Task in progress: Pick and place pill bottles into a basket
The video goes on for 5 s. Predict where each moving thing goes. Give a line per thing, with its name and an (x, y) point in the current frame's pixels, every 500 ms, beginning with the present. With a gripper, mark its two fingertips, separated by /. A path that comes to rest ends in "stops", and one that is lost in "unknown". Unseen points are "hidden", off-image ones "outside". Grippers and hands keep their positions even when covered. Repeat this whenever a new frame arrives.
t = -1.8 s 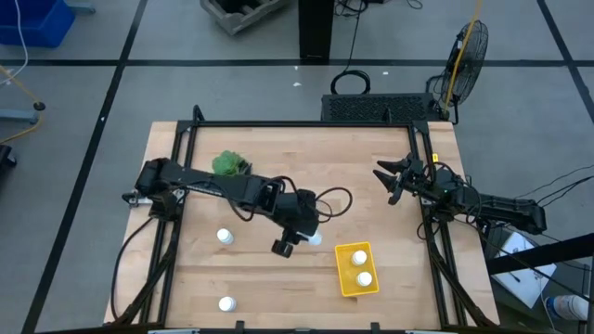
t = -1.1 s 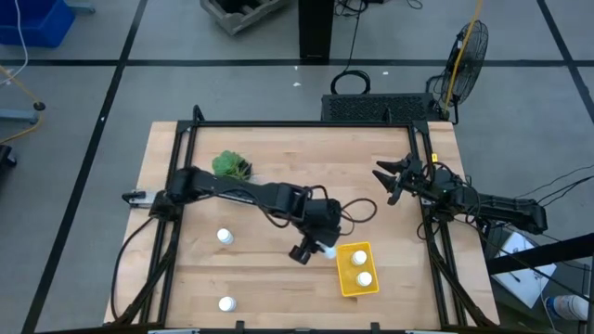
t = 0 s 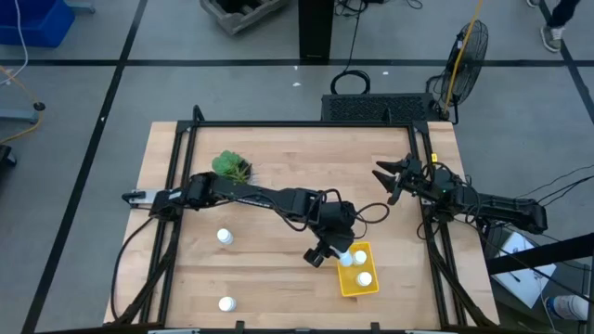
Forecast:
yellow basket: (356, 269) (352, 266) (348, 263) (342, 258) (332, 251) (327, 247) stops
white pill bottle: (344, 258) (339, 254) (334, 250) (329, 246) (322, 241) (318, 238) hidden (318, 238) stops
white pill bottle: (359, 258) (355, 255) (351, 251) (345, 247) (336, 240) (331, 237) hidden (331, 237) stops
white pill bottle: (364, 279) (360, 276) (357, 272) (351, 267) (342, 260) (336, 256) stops
robot's left gripper: (347, 248)/(341, 257) (347, 240)/(341, 249) (340, 241)/(334, 250) (330, 236)/(325, 245) (323, 232)/(318, 241) (321, 229)/(316, 239) (330, 225)/(318, 247) (289, 202)/(285, 226) (274, 197)/(276, 223) (247, 184)/(253, 207) (230, 205)/(234, 227)

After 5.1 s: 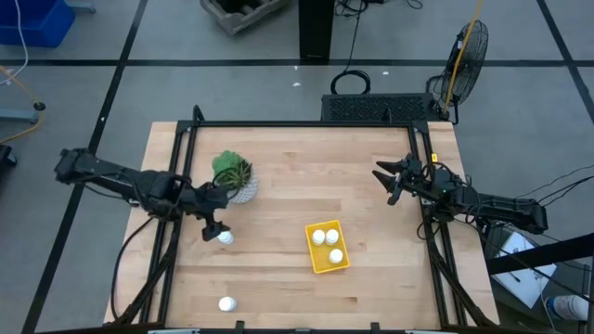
white pill bottle: (225, 237) (225, 237) (225, 237) (225, 237) hidden (254, 224) stops
robot's left gripper: (228, 208)/(231, 230) (223, 227)/(227, 248) (223, 226)/(227, 248) (223, 227)/(226, 248) (225, 231)/(226, 241) (239, 232)/(239, 232) (247, 230)/(247, 234) (256, 207)/(256, 222) (257, 214)/(254, 229) stops

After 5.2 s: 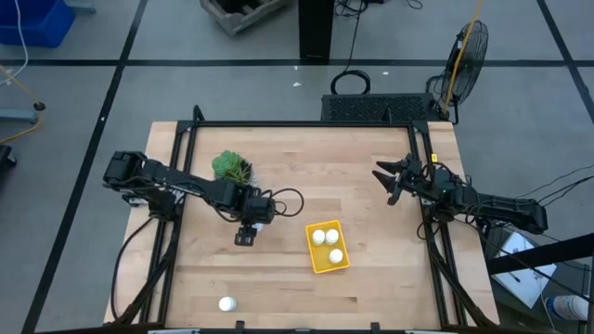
white pill bottle: (255, 225) (255, 225) (255, 225) (257, 222) (268, 227) hidden hidden hidden hidden (317, 249) (315, 242)
robot's left gripper: (259, 215)/(257, 230) (260, 214)/(257, 229) (258, 215)/(256, 230) (260, 213)/(258, 224) (262, 221)/(260, 230) (292, 220)/(289, 230) (312, 237)/(306, 246) (319, 242)/(313, 251) (322, 242)/(316, 250) (322, 241)/(317, 249) (321, 235)/(316, 243)

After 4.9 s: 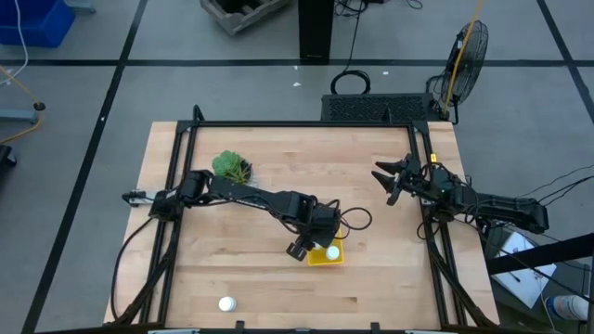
robot's left gripper: (321, 236)/(316, 244) (318, 234)/(313, 242) (317, 234)/(312, 242) (324, 229)/(314, 247) (323, 225)/(315, 242) (287, 227)/(283, 247) (253, 225)/(253, 245) (237, 268)/(233, 283) (227, 294)/(225, 303) (231, 289)/(233, 304) (226, 290)/(231, 307)

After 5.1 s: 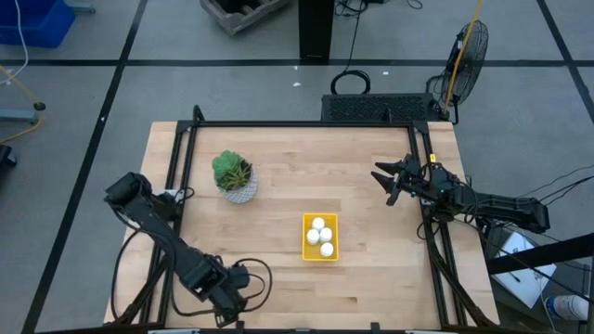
robot's left gripper: (225, 291)/(229, 307) (225, 289)/(226, 300) (237, 283)/(237, 294) (244, 259)/(244, 273) (240, 259)/(241, 281) (228, 297)/(229, 316) (229, 295)/(230, 315) (223, 290)/(223, 309) (225, 286)/(226, 305) (223, 285)/(225, 304) (226, 291)/(226, 310)

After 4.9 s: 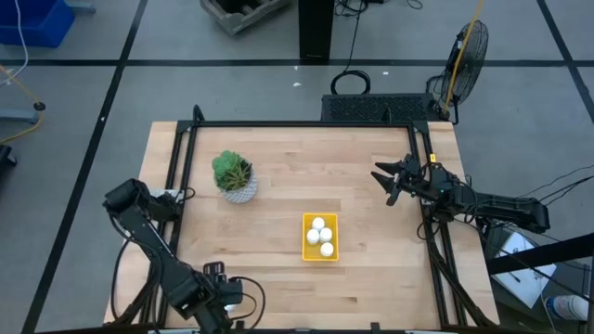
robot's left gripper: (226, 293)/(226, 312) (226, 293)/(226, 311) (226, 293)/(226, 312) (227, 299)/(227, 313) (224, 293)/(227, 311) (226, 293)/(229, 313) (226, 298)/(227, 317) (227, 298)/(229, 316) (228, 298)/(229, 314) (230, 300)/(229, 312) (249, 287)/(247, 298)

